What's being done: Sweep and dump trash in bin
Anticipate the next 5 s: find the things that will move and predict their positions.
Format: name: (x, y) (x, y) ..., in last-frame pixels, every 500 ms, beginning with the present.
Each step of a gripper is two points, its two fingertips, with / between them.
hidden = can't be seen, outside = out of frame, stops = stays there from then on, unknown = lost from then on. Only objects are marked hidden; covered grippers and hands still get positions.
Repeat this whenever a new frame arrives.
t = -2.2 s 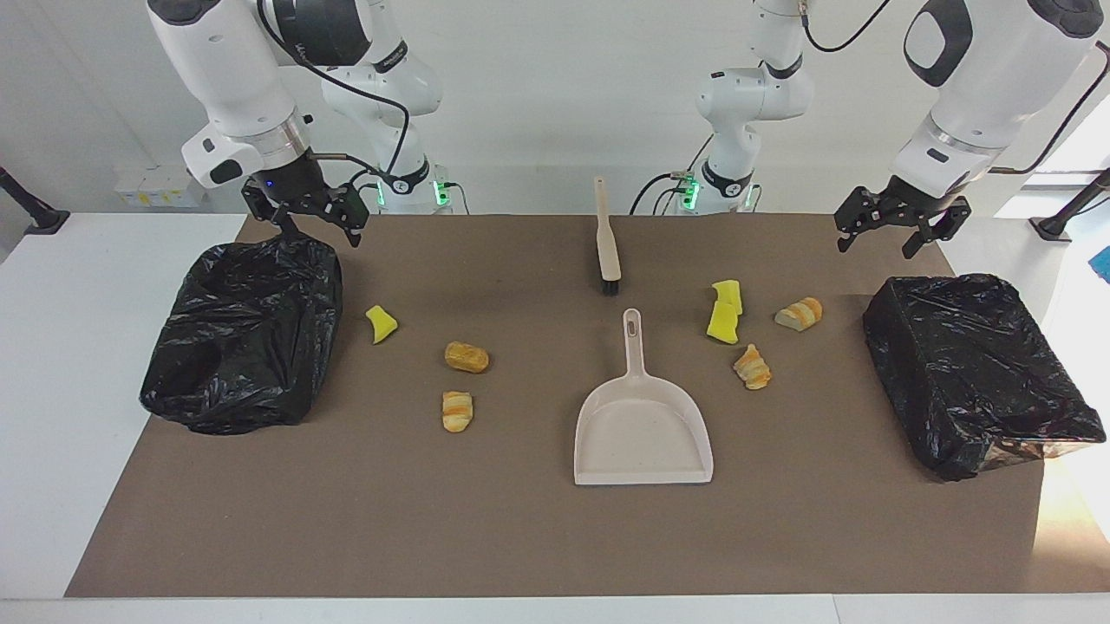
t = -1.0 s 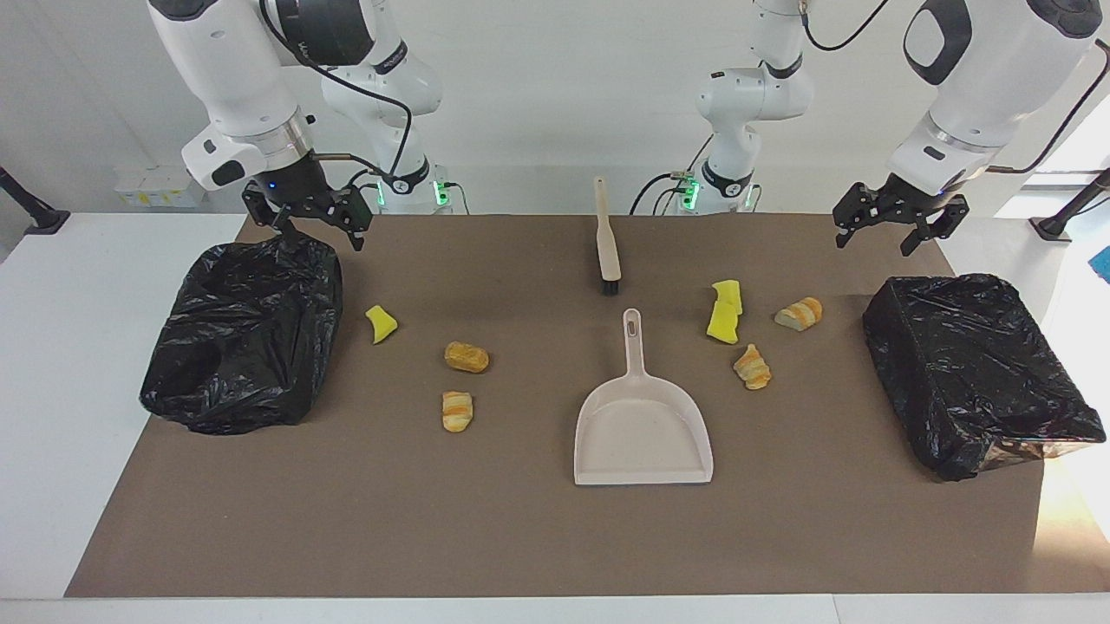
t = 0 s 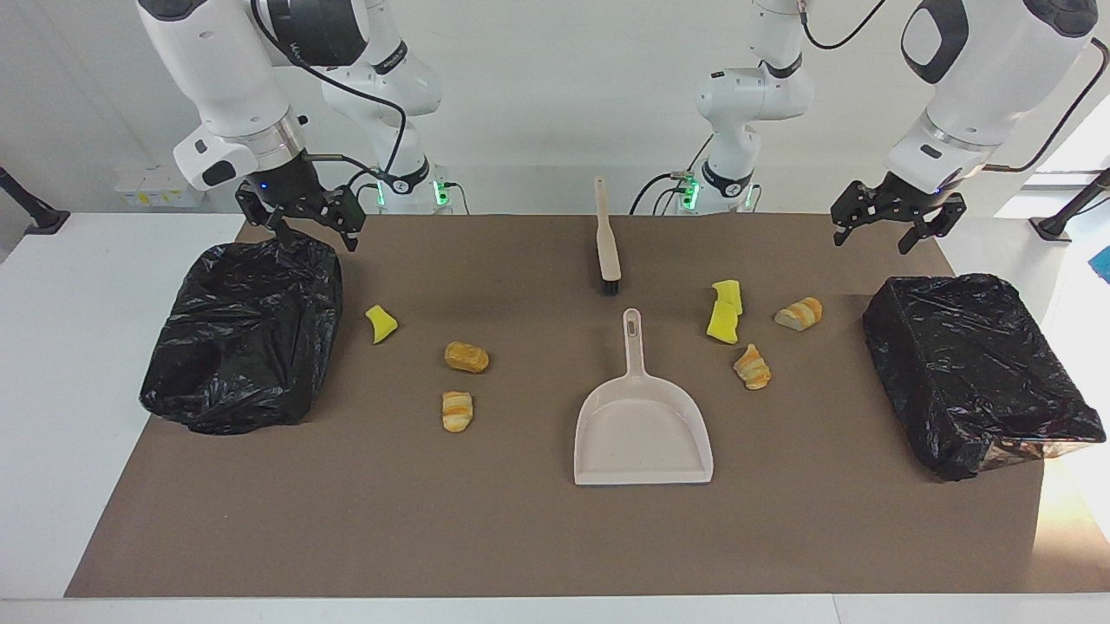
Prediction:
beige dustpan: (642, 419) (642, 419) (642, 419) (642, 419) (642, 419) (642, 419) (637, 422) (629, 427) (597, 427) (560, 374) (562, 341)
beige hand brush with black bristles: (607, 243) (607, 243) (607, 243) hidden hidden hidden hidden hidden hidden (630, 250) (702, 258)
robot's left gripper: (841, 242)/(901, 248) (836, 242)/(895, 249) (789, 234)/(843, 243) (705, 220)/(753, 229) (615, 216)/(658, 222) (585, 209)/(624, 215) (581, 206)/(619, 210) (587, 210)/(617, 213) (597, 215)/(608, 215) (613, 215)/(624, 214) (673, 224)/(684, 219)
robot's right gripper: (292, 243)/(351, 247) (333, 269)/(391, 272) (413, 322)/(472, 330) (504, 354)/(558, 362) (586, 358)/(637, 363) (611, 360)/(659, 361) (615, 371)/(655, 371) (619, 379)/(637, 379) (564, 379)/(582, 375) (512, 342)/(525, 331) (514, 330)/(518, 315)

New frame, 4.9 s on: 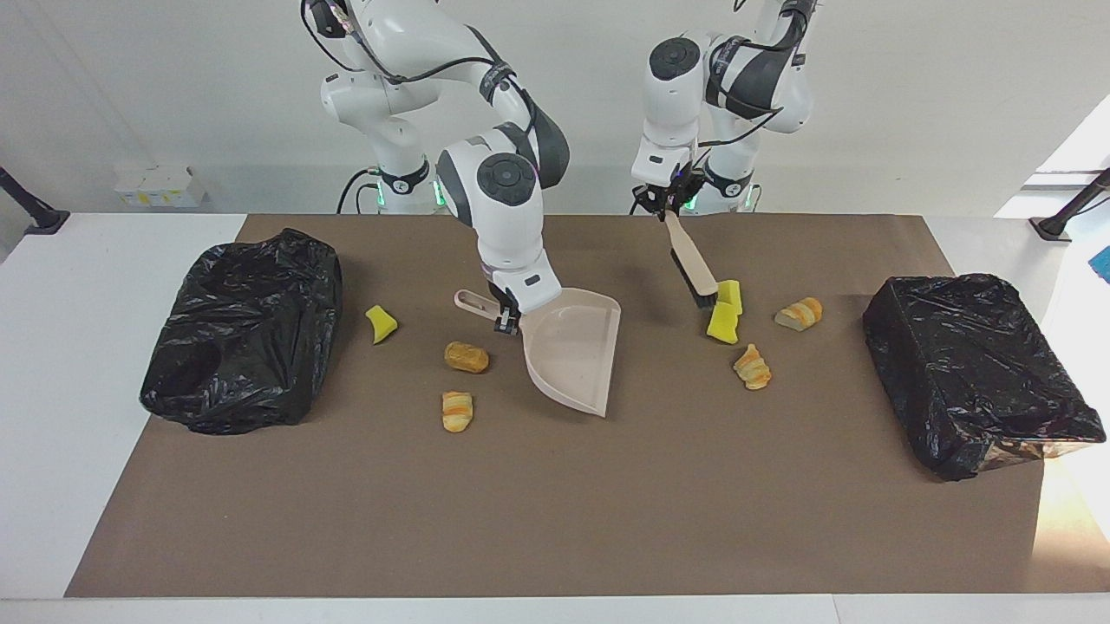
beige dustpan: (560, 343) (573, 332) (593, 341) stops
beige hand brush with black bristles: (687, 255) (778, 274) (807, 273) (780, 286) (746, 308) (722, 331) (737, 341) (753, 351) (722, 353) (653, 335) (637, 329)
yellow-green sponge piece: (728, 295) (728, 295) (728, 295) (728, 295) (715, 305) (690, 329) (692, 330) (695, 331) (687, 329) (630, 315) (612, 316)
yellow sponge piece: (723, 322) (723, 322) (723, 322) (723, 322) (704, 331) (671, 354) (670, 354) (670, 354) (653, 347) (588, 325) (583, 328)
striped croissant piece: (800, 314) (800, 314) (799, 314) (779, 324) (737, 347) (706, 374) (707, 375) (707, 376) (687, 370) (607, 352) (593, 353)
striped croissant piece: (751, 367) (751, 367) (751, 367) (751, 367) (750, 376) (727, 406) (726, 406) (725, 406) (698, 401) (659, 392) (661, 385)
robot's left gripper: (663, 220)/(674, 216) (745, 248)/(754, 241) (769, 248)/(777, 241) (747, 259)/(756, 253) (714, 280)/(724, 277) (692, 303)/(703, 300) (711, 298)/(724, 296) (760, 311)/(772, 312) (714, 317)/(727, 318) (637, 294)/(649, 296) (627, 286)/(639, 289)
robot's right gripper: (512, 332)/(517, 318) (528, 326)/(529, 312) (548, 343)/(547, 329) stops

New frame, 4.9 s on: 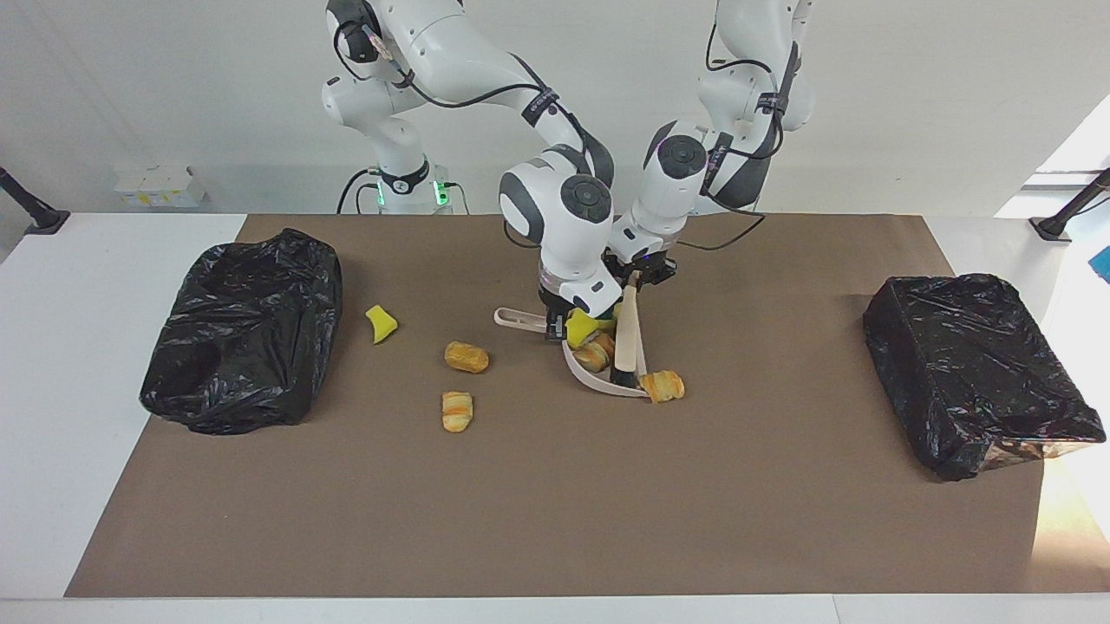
beige dustpan: (595, 338) (595, 338) (595, 338) (595, 338) (586, 340) (541, 338) (437, 328) (321, 312) (224, 290) (171, 294) (190, 304)
beige hand brush with black bristles: (628, 328) (685, 339) (699, 346) (657, 329) (672, 331) (731, 350) (688, 333) (639, 289) (633, 284) stops
yellow-green sponge piece: (612, 315) (612, 317) (612, 317) (613, 316) (610, 312) (573, 311) (481, 300) (373, 283) (276, 263) (228, 271) (251, 287)
yellow sponge piece: (583, 328) (583, 328) (583, 328) (583, 327) (574, 322) (533, 319) (432, 309) (322, 293) (224, 269) (173, 271) (199, 282)
striped croissant piece: (593, 354) (594, 352) (595, 352) (594, 351) (583, 343) (539, 342) (435, 335) (324, 319) (222, 295) (171, 297) (200, 311)
striped croissant piece: (661, 385) (661, 385) (658, 384) (620, 368) (606, 361) (568, 360) (468, 352) (356, 336) (253, 311) (204, 318) (224, 336)
robot's left gripper: (623, 288)/(635, 290) (669, 286)/(681, 287) (712, 320)/(725, 323) (656, 287)/(667, 292) (673, 293)/(685, 296) (728, 315)/(740, 315) (662, 298)/(674, 296) (619, 252)/(630, 251) (612, 255)/(632, 252) (655, 297)/(696, 289) (719, 330)/(766, 328)
robot's right gripper: (551, 339)/(550, 324) (551, 339)/(550, 324) (551, 339)/(550, 324) (550, 339)/(550, 324) (547, 340)/(548, 326) (499, 337)/(500, 322) (380, 328)/(384, 313) (266, 316)/(272, 301) (161, 283)/(170, 268) (103, 278)/(113, 264) (127, 290)/(135, 274)

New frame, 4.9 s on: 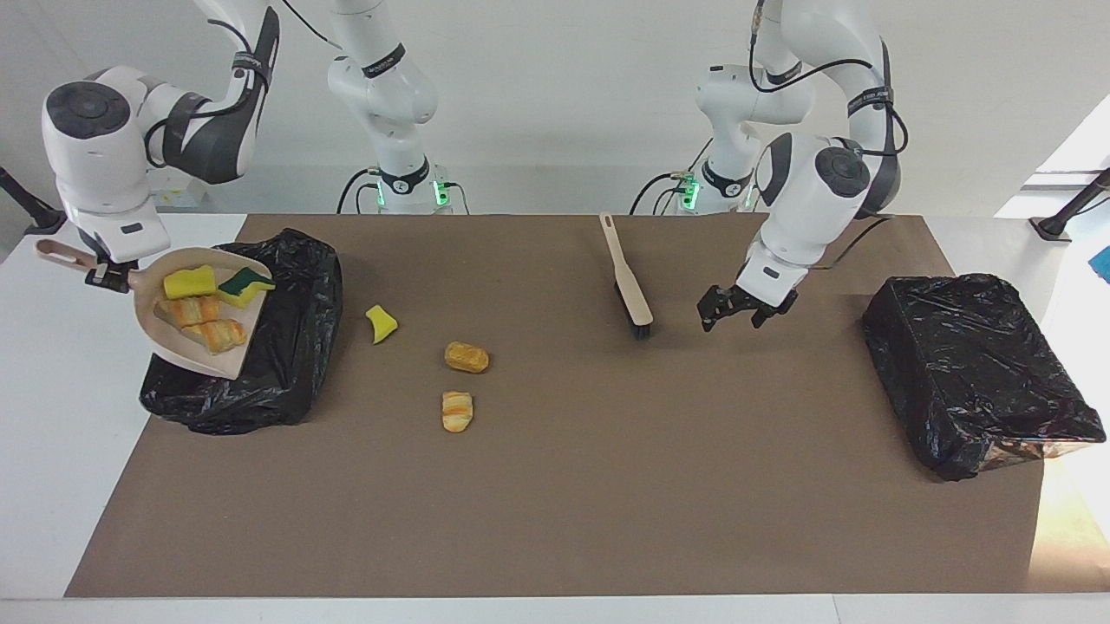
beige dustpan: (187, 305) (205, 300) (200, 287) (186, 270) (196, 269) (252, 289) (341, 318) (418, 359) (490, 403) (588, 409) (636, 406)
yellow-green sponge piece: (245, 286) (285, 293) (294, 294) (299, 291) (300, 289) hidden (300, 289) stops
yellow sponge piece: (189, 281) (251, 291) (267, 285) (269, 290) (271, 296) hidden (276, 295) stops
striped croissant piece: (191, 310) (248, 317) (265, 314) (271, 322) (272, 321) hidden (274, 317) stops
striped croissant piece: (217, 335) (264, 346) (269, 345) (263, 354) (262, 355) hidden (262, 355) stops
robot's left gripper: (710, 329)/(755, 325) (769, 307)/(822, 311) (807, 262)/(865, 270) (823, 264)/(880, 269) (842, 269)/(899, 271) stops
robot's right gripper: (121, 289)/(130, 273) (144, 281)/(153, 266) (141, 261)/(150, 245) (122, 238)/(133, 223) (124, 233)/(137, 218) (181, 252)/(194, 238) (296, 271)/(313, 262) (385, 307)/(404, 302) (469, 348)/(488, 345) (573, 359)/(591, 358) (619, 360)/(636, 359)

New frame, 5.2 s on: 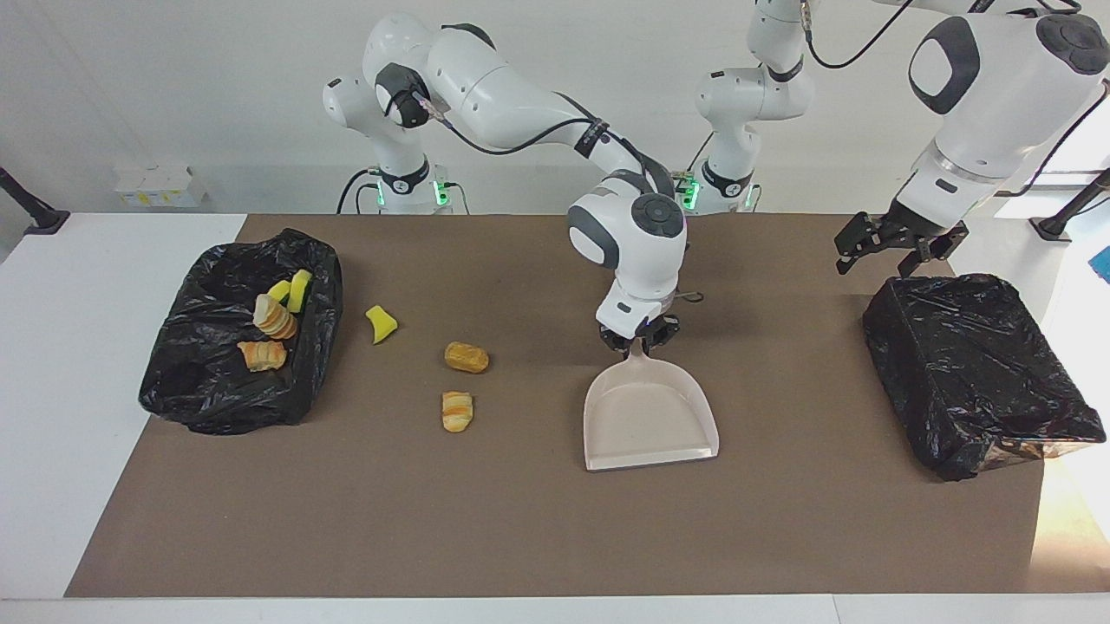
beige hand brush with black bristles: hidden hidden hidden hidden (630, 283) (628, 283) (626, 283) (626, 283) (626, 282) (621, 280) (606, 280)
robot's left gripper: (844, 270)/(901, 272) (844, 270)/(901, 272) (844, 270)/(901, 272) (844, 270)/(901, 272) (838, 271)/(896, 274) (832, 277)/(890, 280) (812, 289)/(869, 294) (708, 346)/(761, 351) (646, 338)/(693, 344) (629, 323)/(672, 327) (632, 324)/(661, 326)
robot's right gripper: (626, 358)/(643, 356) (636, 355)/(653, 353) (643, 353)/(660, 351) (644, 349)/(665, 349) (641, 337)/(671, 336) (622, 277)/(654, 275) (596, 248)/(627, 242) (594, 241)/(624, 234) (592, 238)/(622, 232) (593, 239)/(614, 235) (595, 238)/(607, 236)

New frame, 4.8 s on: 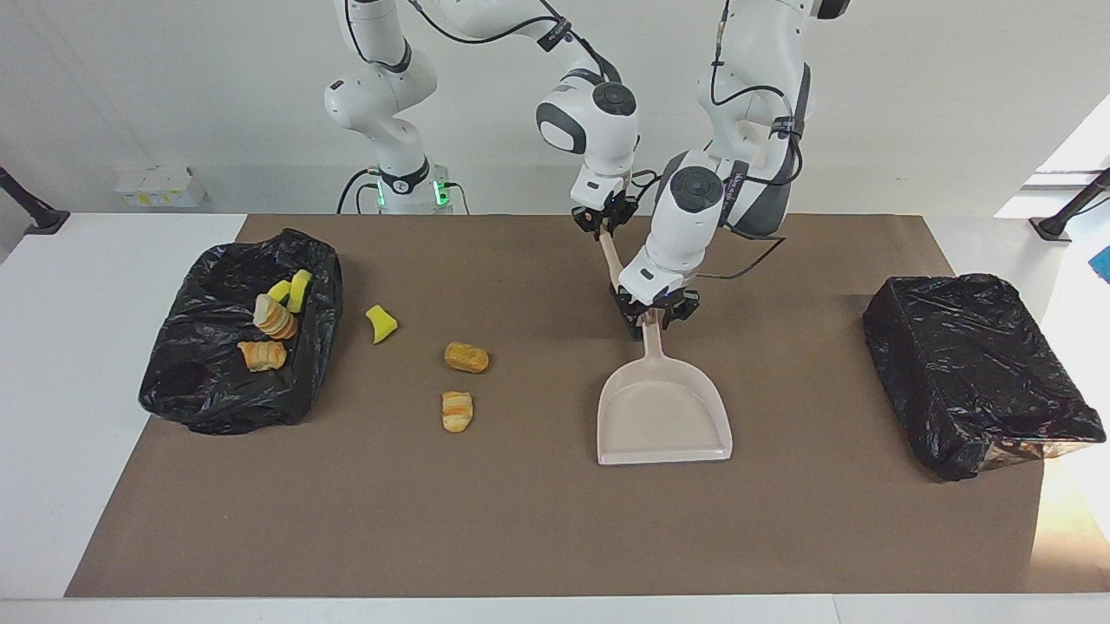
beige dustpan: (663, 402) (662, 402) (660, 402) (647, 407) (690, 425) (710, 404) (701, 379) (688, 356) (671, 367) (656, 373) (640, 369)
beige hand brush with black bristles: (619, 279) (586, 280) (510, 278) (444, 299) (408, 292) (385, 270) (392, 272) (405, 279) (446, 320) (502, 332) (510, 346)
small yellow sponge wedge: (380, 322) (380, 322) (380, 322) (380, 322) (380, 322) (380, 322) (393, 330) (409, 339) (458, 377) (518, 399) (532, 407)
golden-brown bread roll: (467, 357) (467, 357) (467, 357) (467, 357) (467, 357) (467, 357) (467, 357) (467, 357) (489, 364) (519, 367) (531, 366)
robot's left gripper: (634, 325)/(663, 327) (632, 325)/(661, 327) (638, 326)/(655, 327) (644, 329)/(660, 331) (693, 342)/(710, 345) (748, 323)/(765, 331) (758, 309)/(769, 322) (762, 314)/(770, 328) (747, 329)/(754, 342) (730, 341)/(738, 354) (708, 326)/(716, 338)
robot's right gripper: (598, 239)/(609, 237) (565, 227)/(577, 226) (507, 222)/(520, 224) (454, 241)/(466, 245) (424, 234)/(436, 239) (406, 215)/(417, 221) (405, 210)/(415, 216) (430, 227)/(441, 232) (463, 270)/(475, 273) (511, 281)/(523, 283) (522, 275)/(535, 277)

